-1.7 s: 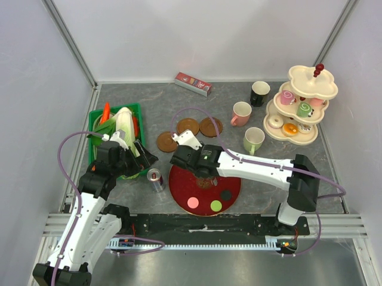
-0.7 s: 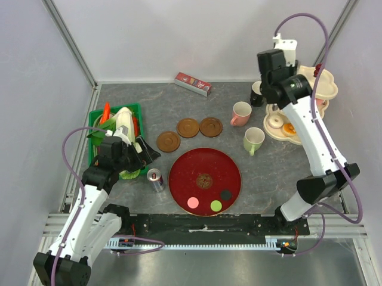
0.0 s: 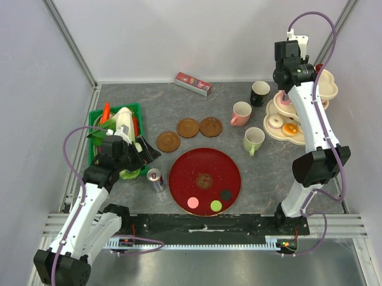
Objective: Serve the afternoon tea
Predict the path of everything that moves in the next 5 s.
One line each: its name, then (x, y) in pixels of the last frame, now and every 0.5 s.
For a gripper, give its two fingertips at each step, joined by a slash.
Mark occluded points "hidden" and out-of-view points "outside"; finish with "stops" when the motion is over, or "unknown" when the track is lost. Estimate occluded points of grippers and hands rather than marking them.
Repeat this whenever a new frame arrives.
metal tongs: (292, 82) (293, 82) (256, 107) (222, 159) (213, 200) (213, 202) (214, 197) (223, 201) (228, 203) stops
robot's right gripper: (291, 80)/(301, 80) (289, 80)/(302, 81) (242, 88)/(257, 86) (210, 169)/(220, 161) (210, 209)/(217, 201) (207, 210)/(214, 203) (210, 196)/(219, 190) (212, 185)/(226, 176) (225, 187)/(245, 179) (228, 195)/(247, 188) (224, 206)/(240, 194)

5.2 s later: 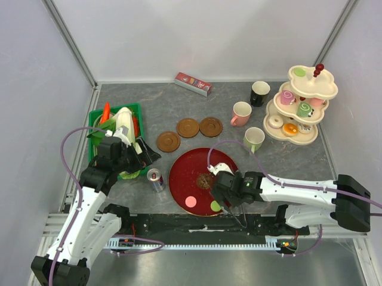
round red tray: (205, 181) (205, 181) (205, 181) (205, 181) (205, 181) (205, 181) (212, 175) (212, 176) (206, 179) (206, 171) (206, 164)
metal tongs: (228, 203) (229, 194) (228, 191) (226, 179) (228, 173) (233, 170) (235, 169) (235, 169) (233, 170) stops
green macaron: (216, 206) (216, 206) (216, 206) (216, 206) (216, 206) (216, 206) (228, 197) (235, 192) (232, 189) (233, 174) (233, 161)
pink macaron: (190, 201) (190, 201) (190, 201) (190, 201) (190, 201) (190, 201) (205, 199) (216, 200) (218, 200) (223, 188) (227, 177)
black cookie: hidden hidden hidden (226, 195) (226, 195) (226, 195) hidden hidden (230, 173) (226, 160) (222, 148)
robot's left gripper: (144, 163)/(159, 156) (144, 164)/(160, 156) (144, 164)/(159, 156) (142, 155)/(158, 147) (167, 144)/(184, 143) (182, 149)/(197, 155) (186, 153)/(190, 155) (181, 164)/(182, 165) (169, 179)/(170, 179) (169, 177)/(170, 177) (174, 179)/(179, 176)
robot's right gripper: (225, 207)/(241, 194) (226, 202)/(242, 190) (228, 199)/(240, 191) (225, 188)/(236, 183) (225, 182)/(237, 178) (232, 179)/(243, 175) (233, 179)/(245, 175) (234, 180)/(246, 176) (231, 181)/(243, 176) stops

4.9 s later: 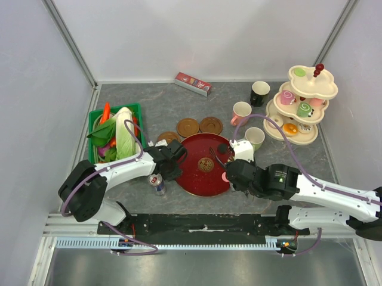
metal tongs: (230, 171) (232, 169) (227, 164) (224, 162) (224, 160) hidden hidden hidden (302, 103) (303, 103) (305, 103)
robot's left gripper: (174, 178)/(178, 176) (173, 172)/(191, 163) (171, 156)/(190, 149) (162, 161)/(182, 155) (159, 163)/(178, 157) (157, 163)/(177, 157) (158, 164)/(178, 158) (162, 151)/(181, 146) (165, 146)/(184, 145) (173, 142)/(190, 145) (175, 143)/(190, 147)
robot's right gripper: (230, 180)/(243, 175) (229, 175)/(241, 171) (226, 171)/(237, 166) (227, 169)/(237, 164) (227, 167)/(235, 163) (223, 154)/(231, 151) (249, 103)/(258, 102) (293, 94)/(302, 96) (301, 104)/(310, 105) (299, 105)/(311, 106) (298, 101)/(313, 103)

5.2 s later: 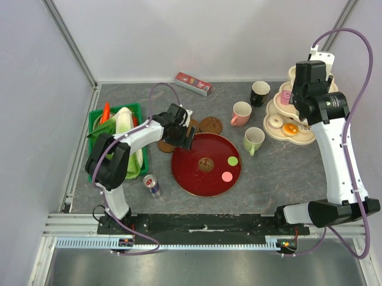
round red tray: (206, 164) (206, 165) (211, 171) (204, 177) (207, 177) stops
metal tongs: (306, 104) (302, 91) (263, 101) (228, 133) (222, 154) (226, 164) (222, 166) (219, 167) (217, 169) (216, 168) (214, 166)
green macaron: (233, 161) (233, 161) (236, 161) (220, 158) (214, 153) hidden hidden hidden hidden hidden hidden
pink macaron: (227, 177) (227, 177) (235, 177) (227, 175) hidden hidden hidden hidden hidden hidden hidden
robot's left gripper: (176, 145)/(191, 149) (184, 141)/(194, 146) (181, 156)/(182, 157) (168, 177)/(169, 177) (169, 189)/(176, 185) (173, 170)/(189, 163) (169, 165)/(188, 158) (162, 167)/(181, 160) (160, 168)/(180, 161) (158, 168)/(178, 162) (156, 169)/(176, 162)
robot's right gripper: (301, 97)/(316, 99) (299, 96)/(313, 99) (258, 108)/(271, 107) (223, 142)/(234, 137) (221, 163)/(231, 158) (223, 171)/(234, 166) (223, 174)/(233, 169) (221, 176)/(231, 171) (219, 175)/(228, 169) (220, 174)/(227, 169) (216, 171)/(223, 167)

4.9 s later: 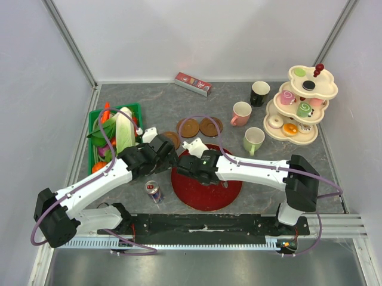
metal tongs: (214, 166) hidden hidden (332, 85) (331, 87) (315, 97) (272, 119) (231, 142) (231, 161) (232, 178) (229, 179)
robot's left gripper: (156, 168)/(176, 161) (156, 169)/(176, 162) (158, 167)/(178, 160) (167, 160)/(187, 155) (169, 154)/(189, 150) (171, 152)/(190, 149) (169, 154)/(188, 150) (161, 159)/(180, 155) (156, 165)/(176, 161) stops
robot's right gripper: (217, 172)/(224, 167) (218, 161)/(226, 157) (256, 103)/(266, 102) (329, 75)/(338, 78) (327, 94)/(335, 97) (331, 90)/(341, 94) (286, 85)/(297, 86) (228, 150)/(238, 146) (231, 183)/(242, 178) stops

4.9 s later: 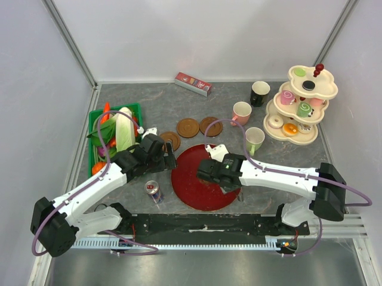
metal tongs: (229, 179) (229, 180) (229, 182) (229, 183) (229, 184) (224, 179) (221, 171) (223, 149) hidden (313, 99) (314, 101)
robot's left gripper: (156, 167)/(176, 163) (156, 168)/(175, 164) (156, 168)/(175, 164) (155, 168)/(175, 164) (154, 169)/(174, 165) (154, 169)/(174, 165) (154, 169)/(174, 165) (153, 168)/(173, 164) (158, 164)/(177, 160) (163, 161)/(182, 157) (162, 159)/(181, 155)
robot's right gripper: (231, 186)/(241, 181) (231, 184)/(240, 180) (232, 187)/(242, 182) (233, 189)/(242, 183) (236, 191)/(243, 185) (233, 185)/(239, 180) (222, 177)/(229, 172) (222, 137)/(230, 134) (283, 93)/(293, 94) (310, 100)/(320, 100) (312, 105)/(322, 106)

